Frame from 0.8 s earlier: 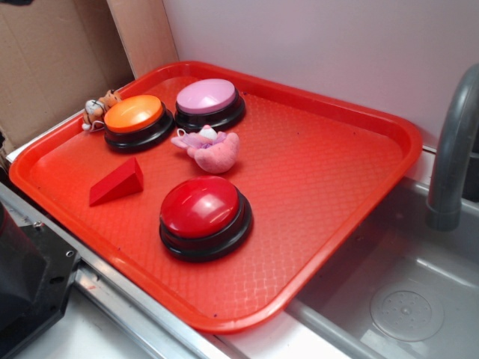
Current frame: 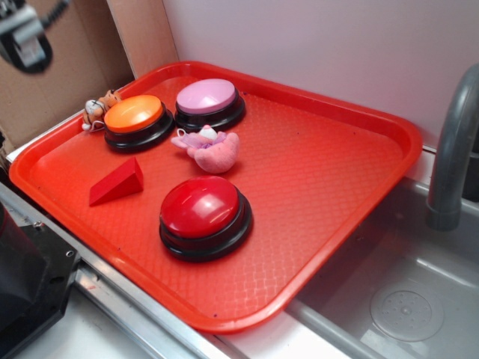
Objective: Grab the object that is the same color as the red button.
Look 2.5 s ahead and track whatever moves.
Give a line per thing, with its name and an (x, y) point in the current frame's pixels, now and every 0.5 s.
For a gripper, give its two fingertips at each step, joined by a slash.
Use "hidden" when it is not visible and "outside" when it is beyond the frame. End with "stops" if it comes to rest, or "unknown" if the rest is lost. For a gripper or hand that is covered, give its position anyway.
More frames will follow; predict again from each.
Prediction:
red wedge block: (120, 183) (120, 183) (120, 183) (120, 183) (117, 181) (100, 168)
robot's right gripper: (19, 52)/(46, 69) (64, 106)/(90, 138) (102, 150)/(126, 183) (113, 165)/(137, 198) (116, 167)/(135, 192) (102, 163)/(124, 182)

